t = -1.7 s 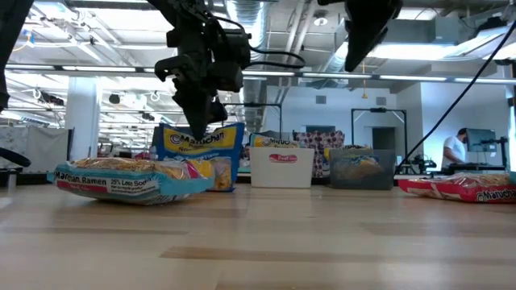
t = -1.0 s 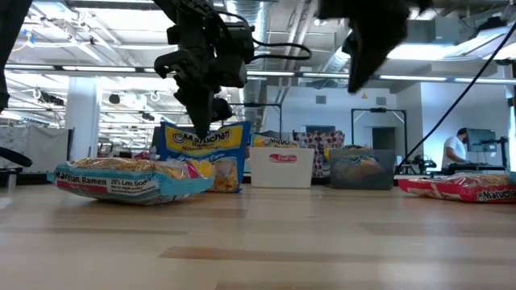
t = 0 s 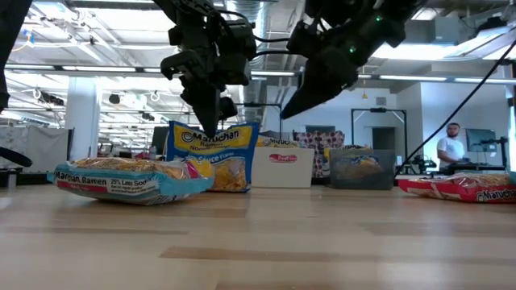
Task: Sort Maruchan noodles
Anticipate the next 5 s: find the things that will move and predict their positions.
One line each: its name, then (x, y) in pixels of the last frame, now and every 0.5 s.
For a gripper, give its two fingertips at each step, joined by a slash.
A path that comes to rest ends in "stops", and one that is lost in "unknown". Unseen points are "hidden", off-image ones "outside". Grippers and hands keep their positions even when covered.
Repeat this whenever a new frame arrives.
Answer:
blue soy sauce ramen packet: (210, 157) (222, 157) (234, 157) (236, 158) (236, 159) (245, 153) (266, 138) (299, 117) (337, 111) (353, 121) (350, 140)
robot's left gripper: (212, 135)/(212, 135) (223, 133)/(223, 133) (235, 130)/(235, 130) (237, 129)/(237, 129) (238, 129)/(238, 129) (242, 114)/(242, 114) (230, 71)/(230, 71) (213, 20)/(213, 20) outside (169, 3)/(169, 3) (169, 15)/(169, 15)
robot's right gripper: (283, 116)/(281, 116) (269, 107)/(268, 108) (269, 107)/(269, 111) (266, 141)/(266, 144) (256, 149)/(257, 150) (263, 154)/(263, 154) (283, 125)/(283, 125) (313, 94)/(313, 94) (350, 84)/(350, 84) (369, 104)/(369, 104) (359, 125)/(359, 125)

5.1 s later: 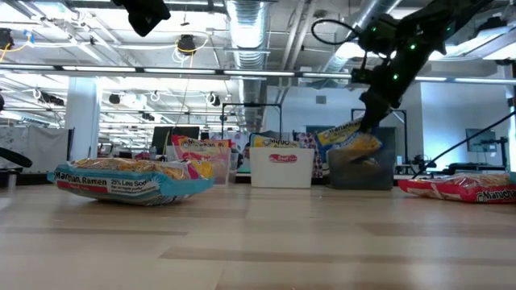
blue soy sauce ramen packet: (349, 143) (348, 152) (357, 155) (363, 156) (364, 158) (365, 160) stops
robot's left gripper: (169, 15)/(169, 15) (170, 15)/(170, 15) (170, 15)/(170, 15) (170, 14)/(170, 14) (169, 16)/(169, 16) (169, 16)/(169, 16) (169, 16)/(169, 16) (166, 14)/(166, 14) (156, 1)/(156, 1) outside outside
robot's right gripper: (359, 130)/(360, 130) (366, 143)/(368, 141) (380, 149)/(385, 145) (391, 128)/(396, 124) (366, 117)/(371, 121) (360, 145)/(367, 145) (362, 150)/(370, 151) (372, 114)/(379, 119) (417, 86)/(423, 97) (509, 88)/(514, 99) outside

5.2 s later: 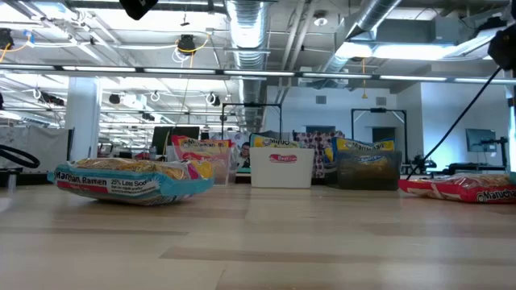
light blue ramen packet: hidden hidden hidden hidden (495, 133) (398, 105) (330, 88) (299, 93) (278, 114) (282, 142) (282, 147)
robot's left gripper: outside outside outside outside outside (178, 14)/(178, 14) (178, 24)/(178, 24) (178, 25)/(178, 25) stops
robot's right gripper: outside outside outside outside outside (394, 96)/(394, 96) (335, 85)/(335, 85) (309, 88)/(309, 88) (283, 110)/(283, 110) (289, 138)/(289, 138) (287, 145)/(287, 141)

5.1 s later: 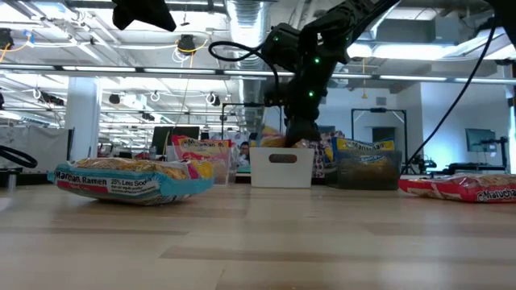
robot's left gripper: (176, 28)/(176, 28) (176, 28)/(176, 28) (176, 28)/(176, 28) (176, 28)/(176, 28) (174, 30)/(174, 30) (174, 29)/(174, 29) (171, 16)/(171, 16) (146, 8)/(146, 7) outside stops
robot's right gripper: (287, 146)/(286, 141) (297, 140)/(297, 133) (274, 124)/(278, 124) (277, 140)/(283, 140) (270, 145)/(276, 144) (274, 127)/(279, 128) (302, 94)/(306, 97) (370, 95)/(368, 98) (497, 97)/(487, 104) outside outside

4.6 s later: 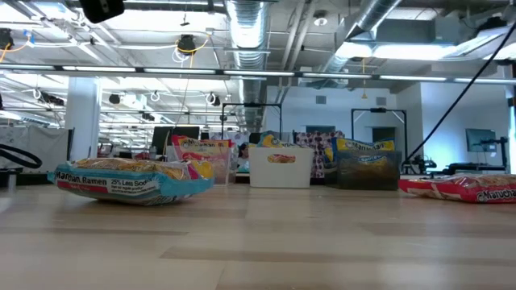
red ramen packet: hidden hidden hidden hidden hidden hidden (451, 42) (365, 62) (297, 75) (285, 76) (286, 80)
robot's left gripper: outside outside outside outside outside (133, 6)/(133, 2) (151, 32)/(154, 17) (180, 23)/(189, 5) (202, 50)/(212, 33) (237, 71)/(247, 53) (256, 80)/(264, 62)
robot's right gripper: outside outside outside outside outside outside outside (343, 55)/(343, 55) (305, 71)/(305, 71) (292, 71)/(292, 71) (292, 76)/(292, 76)

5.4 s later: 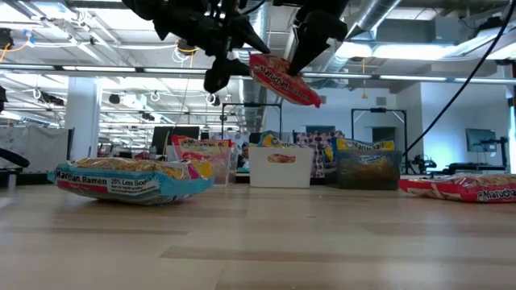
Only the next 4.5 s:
red ramen packet: (283, 80) (285, 75) (274, 71) (273, 74) (265, 72) (238, 65) (212, 90) (203, 117) (202, 135) (201, 144)
robot's left gripper: (262, 72)/(269, 52) (257, 75)/(264, 54) (261, 69)/(266, 49) (263, 63)/(264, 56) (254, 62)/(254, 61) (228, 50)/(228, 50) (202, 77)/(202, 77) (194, 108)/(194, 108) (195, 126)/(195, 126) (193, 134)/(194, 134)
robot's right gripper: (291, 75)/(291, 75) (289, 70)/(289, 69) (281, 66)/(281, 66) (281, 68)/(281, 68) (282, 65)/(282, 62) (296, 35)/(297, 35) (306, 18)/(307, 19) (306, 12)/(307, 14) stops

